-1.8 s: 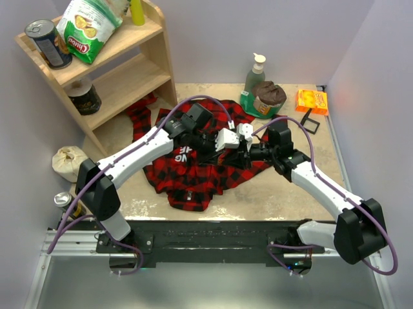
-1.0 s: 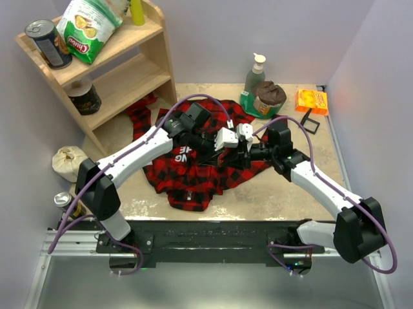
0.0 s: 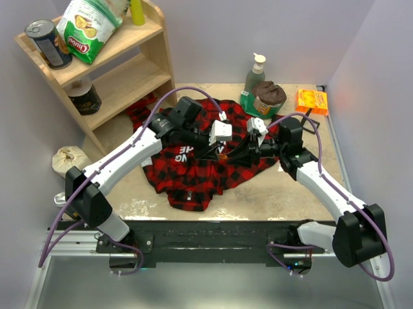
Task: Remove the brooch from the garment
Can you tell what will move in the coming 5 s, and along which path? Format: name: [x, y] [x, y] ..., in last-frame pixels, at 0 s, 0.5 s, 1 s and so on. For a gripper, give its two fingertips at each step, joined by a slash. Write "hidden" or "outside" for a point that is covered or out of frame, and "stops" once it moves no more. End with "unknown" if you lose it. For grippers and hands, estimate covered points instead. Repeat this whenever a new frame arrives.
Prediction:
orange leaf-shaped brooch: [223, 156] [221, 157] [221, 157] [220, 156] [220, 156] [220, 152] [228, 126] [233, 107] [233, 105] [230, 106] [230, 109]
left gripper: [217, 161]/[219, 157] [217, 162]/[219, 158] [217, 162]/[219, 158] [217, 162]/[218, 158] [216, 161]/[217, 157] [208, 153]/[209, 150] [213, 141]/[213, 136] [219, 122]/[218, 116] [224, 117]/[224, 113] [228, 121]/[228, 117] [228, 122]/[228, 119]
right gripper: [227, 160]/[227, 155] [224, 159]/[225, 154] [223, 158]/[224, 154] [222, 158]/[223, 154] [222, 157]/[223, 154] [223, 152]/[224, 149] [231, 126]/[232, 123] [236, 105]/[237, 103] [237, 104]/[237, 101] [234, 105]/[234, 102] [233, 107]/[234, 105]

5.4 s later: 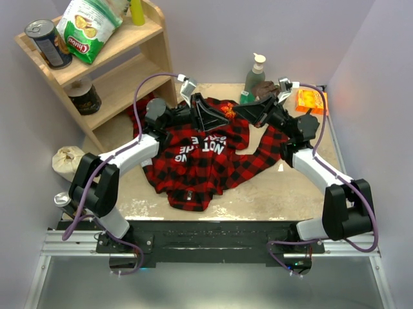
orange leaf-shaped brooch: [228, 111] [228, 113] [227, 114] [226, 117] [225, 125] [217, 137] [214, 151] [214, 160] stops
left gripper: [228, 123]/[228, 119] [227, 122]/[227, 119] [226, 122]/[226, 119] [225, 125]/[225, 122] [222, 133]/[223, 130] [213, 142]/[214, 139] [208, 155]/[210, 152] [208, 163]/[210, 160] stops
right gripper: [232, 109]/[233, 107] [232, 112]/[232, 109] [231, 113]/[232, 111] [230, 114]/[230, 111] [228, 120]/[229, 113] [232, 139]/[232, 131] [229, 151]/[229, 144] [223, 157]/[224, 151] [221, 162]/[222, 155] stops

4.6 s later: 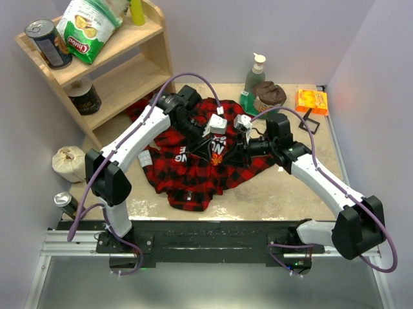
orange leaf-shaped brooch: [216, 159] [216, 159] [217, 159] [217, 159] [218, 157] [225, 145] [240, 131] [260, 118] [274, 119] [288, 120] [300, 122]
left gripper: [210, 162]/[212, 159] [210, 162]/[212, 159] [210, 161]/[212, 158] [207, 161]/[210, 156] [198, 156]/[204, 144] [196, 155]/[204, 142] [196, 154]/[204, 142] [197, 154]/[205, 142] [197, 157]/[202, 140] [196, 160]/[199, 139] [193, 162]/[192, 142]
right gripper: [221, 164]/[222, 157] [220, 164]/[223, 158] [221, 164]/[223, 160] [221, 164]/[222, 161] [223, 162]/[224, 160] [228, 151]/[229, 149] [241, 138]/[242, 135] [260, 126]/[261, 124] [273, 125]/[274, 123] [285, 125]/[287, 123] [297, 127]/[298, 125]

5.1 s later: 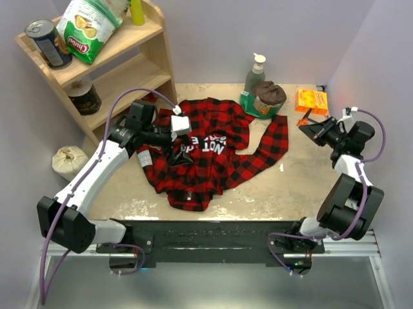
orange leaf-shaped brooch: [302, 122] [306, 123] [277, 128] [267, 143] [264, 154] [258, 168] [263, 160] [279, 133] [273, 146] [270, 156] [271, 155]
left gripper: [192, 162]/[191, 143] [192, 162]/[188, 144] [195, 148]/[192, 129] [200, 133]/[196, 120] [211, 134]/[207, 120] [226, 152]/[222, 136] [228, 162]/[228, 143] [223, 149]/[228, 127] [232, 137]/[235, 116] [242, 131]/[243, 109] [256, 139]/[256, 117]
right gripper: [299, 128]/[300, 126] [303, 128]/[304, 126] [278, 136]/[279, 133] [272, 148]/[274, 146] [271, 157]/[271, 155] [264, 170]/[265, 168] [269, 162]/[269, 159] [285, 135]/[286, 132] [279, 146]/[281, 144] [276, 155]/[278, 153] [276, 154]/[278, 152]

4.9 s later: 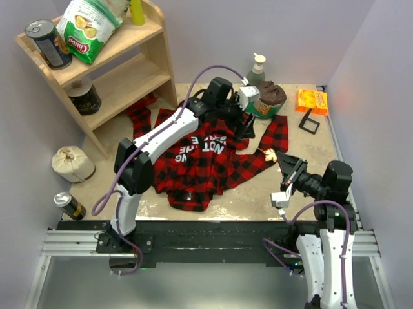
left gripper: [254, 137]/[255, 116] [262, 149]/[263, 124] [265, 151]/[267, 126] [271, 155]/[274, 131] [262, 138]/[261, 116] [262, 153]/[261, 127] [264, 160]/[263, 135] [267, 167]/[265, 143] [268, 167]/[266, 147] [269, 167]/[267, 150] [269, 167]/[270, 153]
right gripper: [276, 154]/[277, 152] [277, 152]/[279, 150] [277, 155]/[279, 153] [276, 160]/[278, 158] [276, 161]/[278, 159] [276, 160]/[278, 158] [276, 159]/[278, 157] [275, 159]/[277, 157] [274, 161]/[276, 159] stops

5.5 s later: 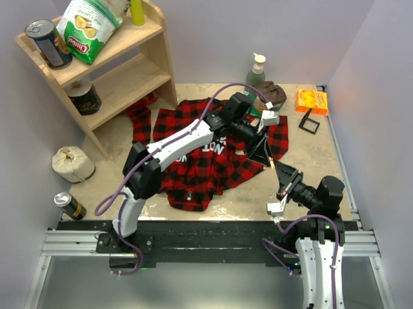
left gripper: [270, 166]/[272, 157] [269, 163]/[271, 155] [268, 159]/[271, 153] [269, 157]/[272, 152] [268, 161]/[270, 156] [268, 163]/[271, 158] [269, 163]/[271, 158] [269, 164]/[271, 159] [268, 164]/[270, 159] [269, 162]/[271, 157] [269, 159]/[271, 155]

